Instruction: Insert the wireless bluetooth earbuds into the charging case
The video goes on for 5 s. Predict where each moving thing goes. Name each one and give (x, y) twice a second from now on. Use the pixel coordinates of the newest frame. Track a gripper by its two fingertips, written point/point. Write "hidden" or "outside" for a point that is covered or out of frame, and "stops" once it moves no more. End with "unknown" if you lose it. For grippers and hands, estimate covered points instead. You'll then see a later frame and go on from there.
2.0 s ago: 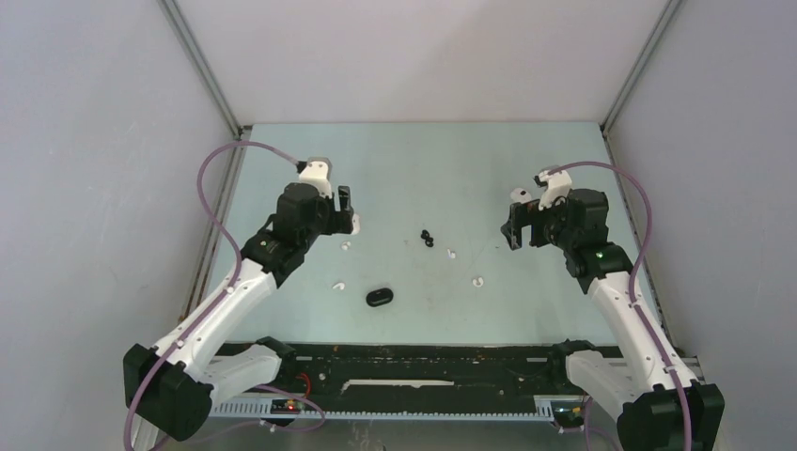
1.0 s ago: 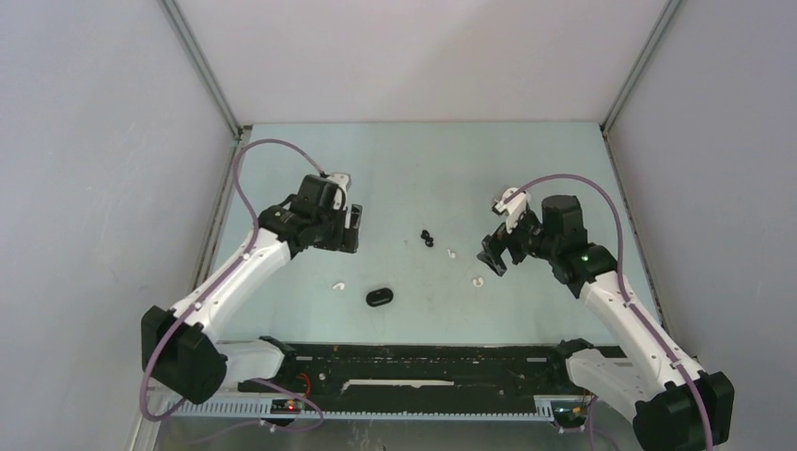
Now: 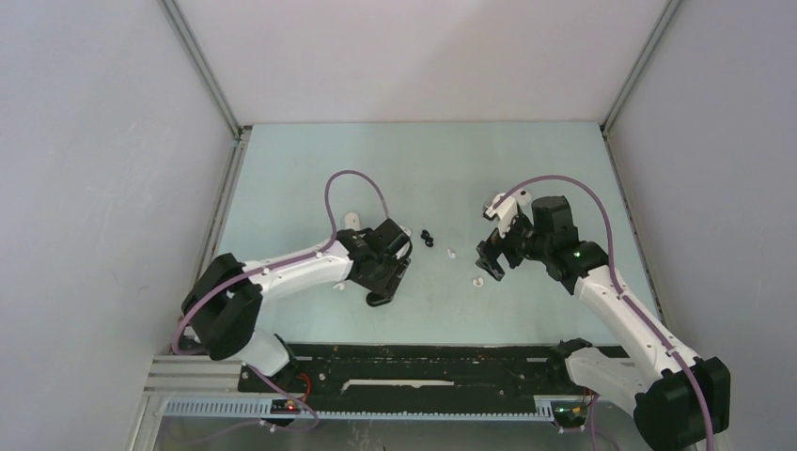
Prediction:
white charging case: (352, 223) (352, 223) (352, 223) (352, 223) (352, 223) (369, 225) (399, 230) (415, 226) (423, 219) (431, 214) (435, 209)
robot's left gripper: (368, 283)/(389, 294) (367, 279)/(390, 289) (341, 201)/(365, 198) (342, 216)/(364, 214) (344, 225)/(361, 223) (348, 229)/(360, 229) (399, 230)/(410, 233) (417, 239)/(426, 241) (433, 227)/(433, 221) (441, 210)/(436, 202) (449, 211)/(443, 202)
robot's right gripper: (476, 262)/(497, 234) (477, 262)/(497, 234) (477, 261)/(497, 233) (478, 261)/(499, 232) (478, 261)/(499, 233) (480, 260)/(501, 233) (482, 248)/(506, 229) (464, 230)/(479, 222) (447, 231)/(459, 216) (434, 227)/(447, 209) (437, 218)/(450, 204)

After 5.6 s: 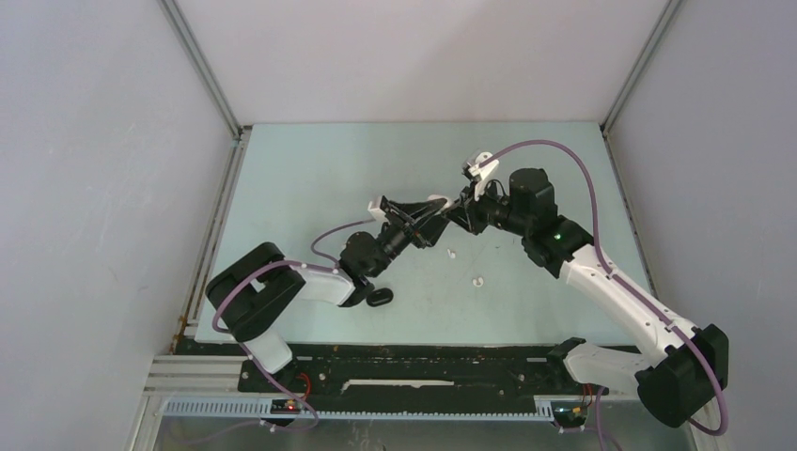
white charging case: (440, 203) (467, 201) (478, 227) (474, 247) (468, 255) (462, 264) (460, 265) (450, 249) (442, 254) (448, 264) (451, 273)
robot's left gripper: (453, 212)/(447, 201) (437, 238)/(434, 220) (430, 231)/(439, 220) (437, 254)/(445, 250) (445, 266)/(452, 263) (452, 272)/(456, 270) (454, 270)/(455, 269) (444, 259)/(446, 259) (433, 256)/(436, 260) (440, 270)/(441, 275) (444, 278)/(445, 284)
robot's right gripper: (445, 209)/(447, 207) (471, 201)/(476, 196) (485, 227)/(484, 220) (476, 264)/(474, 261) (470, 261)/(469, 259) (466, 264)/(465, 262) (465, 261)/(464, 258) (505, 256)/(507, 221) (485, 258)/(489, 237) (472, 265)/(471, 249) (457, 268)/(456, 257)

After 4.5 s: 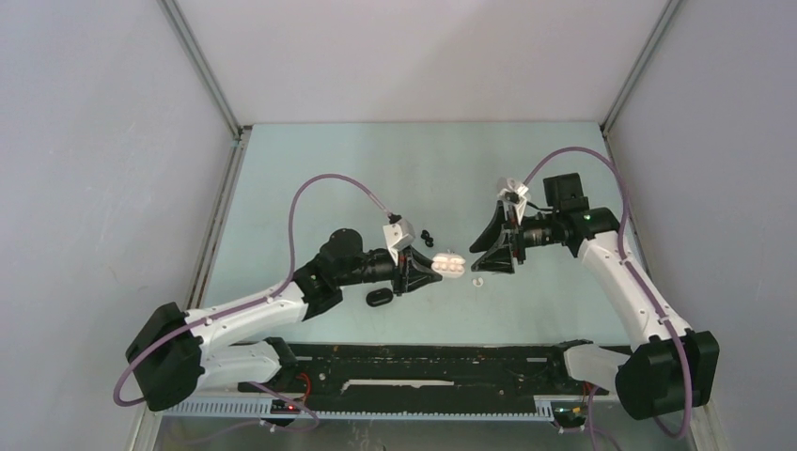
white charging case: (448, 264) (451, 274) (451, 274) (452, 275) (453, 276) (453, 277) (454, 278) (455, 278) (455, 277) (441, 258) (426, 237)
robot's left gripper: (440, 270)/(442, 276) (444, 278)/(445, 284) (443, 275)/(446, 285) (446, 274)/(449, 289) (450, 278)/(452, 292) (451, 281)/(453, 294) (451, 284)/(452, 291) (451, 285)/(452, 292) (451, 284)/(452, 291) (439, 260)/(442, 266) (424, 243)/(428, 247)
robot's right gripper: (471, 266)/(469, 250) (457, 269)/(456, 258) (453, 270)/(452, 265) (454, 269)/(454, 265) (455, 272)/(455, 267) (455, 271)/(455, 266) (455, 273)/(455, 268) (455, 273)/(455, 268) (469, 252)/(469, 234) (493, 258)/(495, 251) (483, 287)/(483, 283)

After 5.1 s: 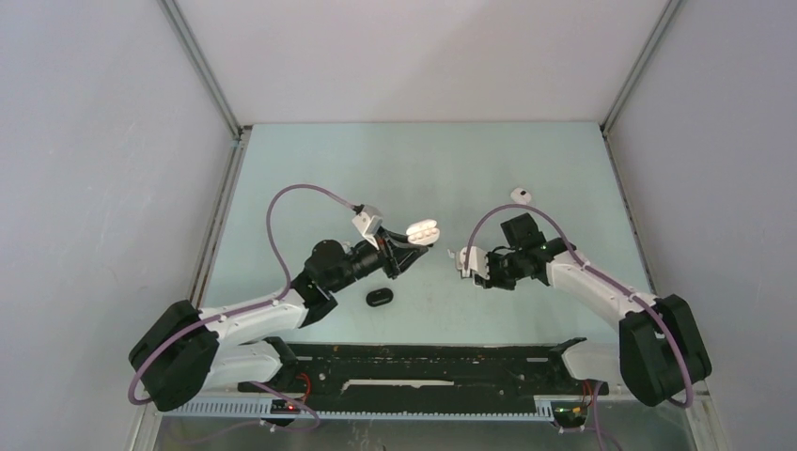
white charging case: (422, 232) (421, 229) (421, 229) (420, 231) (420, 232) (421, 235) (430, 250) (443, 275) (447, 286) (448, 291) (449, 292)
robot's left gripper: (422, 241)/(426, 245) (421, 239)/(424, 243) (421, 239)/(424, 243) (421, 238)/(425, 242) (419, 242)/(423, 245) (420, 243)/(424, 247) (431, 261)/(434, 266) (441, 281)/(444, 287) (442, 291)/(444, 298) stops
robot's right gripper: (482, 284)/(481, 280) (477, 289)/(476, 285) (477, 289)/(477, 285) (476, 283)/(475, 278) (475, 280)/(475, 278) (471, 264)/(471, 264) (464, 289)/(464, 289) (452, 282)/(452, 282) (448, 282)/(448, 282) (444, 287)/(444, 287) (444, 287)/(444, 287)

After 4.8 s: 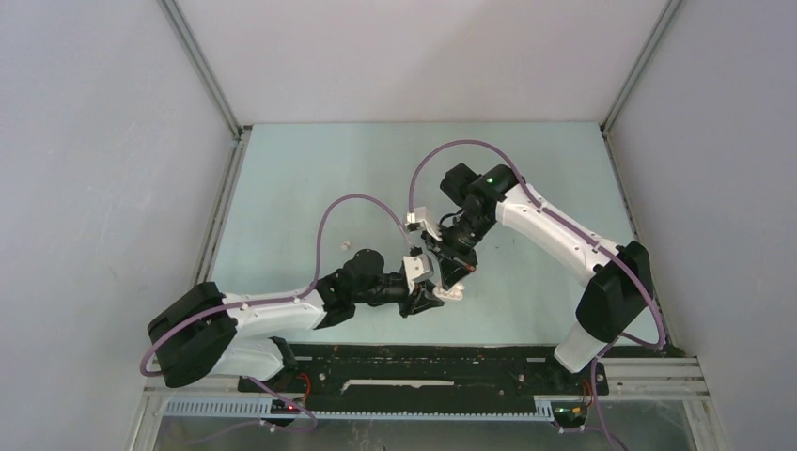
white charging case: (448, 292) (450, 293) (450, 293) (450, 291) (450, 290) (451, 289) (406, 250) (359, 209) (328, 214) (298, 222) (298, 223)
robot's left gripper: (443, 296)/(444, 302) (443, 297)/(445, 303) (443, 297)/(445, 303) (443, 296)/(445, 303) (445, 295)/(446, 302) (445, 295)/(446, 301) (431, 255)/(434, 260) (359, 219)/(365, 222) (306, 231)/(313, 231) (298, 236)/(305, 235) (301, 235)/(308, 235)
robot's right gripper: (444, 288)/(444, 288) (442, 289)/(442, 289) (441, 291)/(441, 291) (440, 290)/(440, 289) (444, 287)/(444, 284) (470, 258)/(471, 250) (488, 238)/(492, 233) (443, 250)/(446, 243) (369, 241)/(371, 235) (343, 248)/(350, 236) (341, 248)/(351, 235)

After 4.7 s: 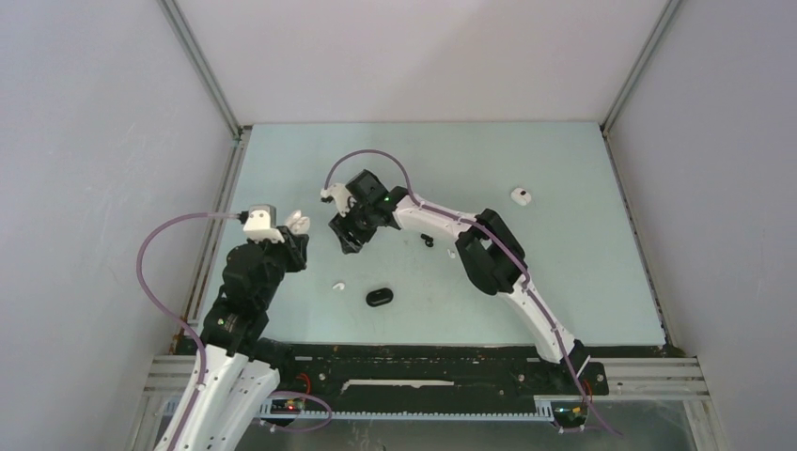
white charging case: (296, 223) (298, 222) (300, 222) (304, 222) (309, 222) (313, 222) (316, 222) stops
white earbud: (451, 253) hidden hidden hidden hidden (451, 253) (451, 253) (451, 253) (451, 255) (452, 263) (454, 276)
robot's left gripper: (299, 236)/(305, 235) (301, 234)/(308, 234) (303, 234)/(310, 234) (305, 234)/(311, 234) (311, 233)/(317, 233) (317, 234)/(323, 235) (320, 233)/(326, 234) stops
robot's right gripper: (345, 251)/(354, 238) (341, 251)/(349, 238) (342, 249)/(347, 242) (373, 253)/(379, 248) (448, 244)/(458, 240) (472, 244)/(485, 241) (450, 240)/(450, 234) (446, 237)/(445, 234) (452, 244)/(451, 241) (455, 254)/(455, 252) (464, 275)/(463, 273)

